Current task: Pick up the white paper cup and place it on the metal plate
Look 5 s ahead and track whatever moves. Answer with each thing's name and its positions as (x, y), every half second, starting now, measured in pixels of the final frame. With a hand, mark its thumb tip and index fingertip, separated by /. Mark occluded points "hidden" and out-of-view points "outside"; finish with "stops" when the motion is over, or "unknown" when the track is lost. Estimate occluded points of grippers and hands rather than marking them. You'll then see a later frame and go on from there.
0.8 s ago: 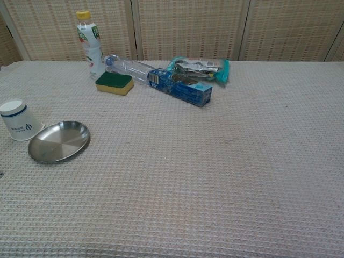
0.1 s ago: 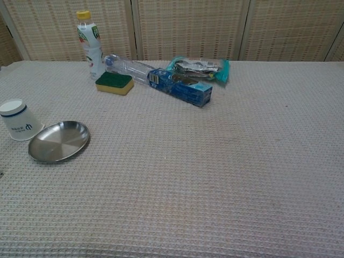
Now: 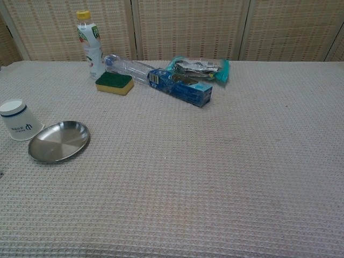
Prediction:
small white die: (1, 174) (1, 174) (1, 174) (1, 174) (1, 173) (17, 141) (54, 134) (57, 138) stops
left robot hand: outside outside (0, 178)/(2, 164) (0, 178)/(1, 167) (0, 177)/(1, 169) (13, 145)/(20, 135) (51, 138)/(57, 130) (20, 124)/(33, 90) (7, 118)/(25, 76) (13, 120)/(29, 90) (11, 117)/(24, 98)

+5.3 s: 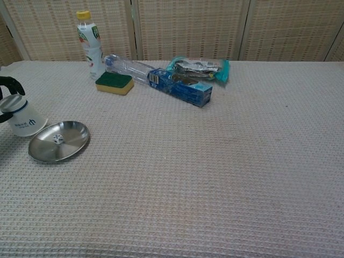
white paper cup: (23, 117) (45, 124) (51, 133) (45, 128) (47, 129) (51, 133) (45, 131) (42, 129) (7, 136) (0, 143) (0, 146)
round metal plate: (59, 142) (59, 142) (59, 142) (58, 141) (58, 141) (52, 141) (54, 142) (49, 140) stops
small white die: (59, 139) (59, 139) hidden hidden hidden hidden hidden hidden (53, 144) stops
left robot hand: (12, 114)/(24, 95) (31, 122)/(46, 100) (41, 131)/(56, 110) (35, 126)/(50, 106) (36, 128)/(52, 107) (41, 131)/(56, 111) (34, 128)/(49, 109) (30, 126)/(46, 105) outside outside outside

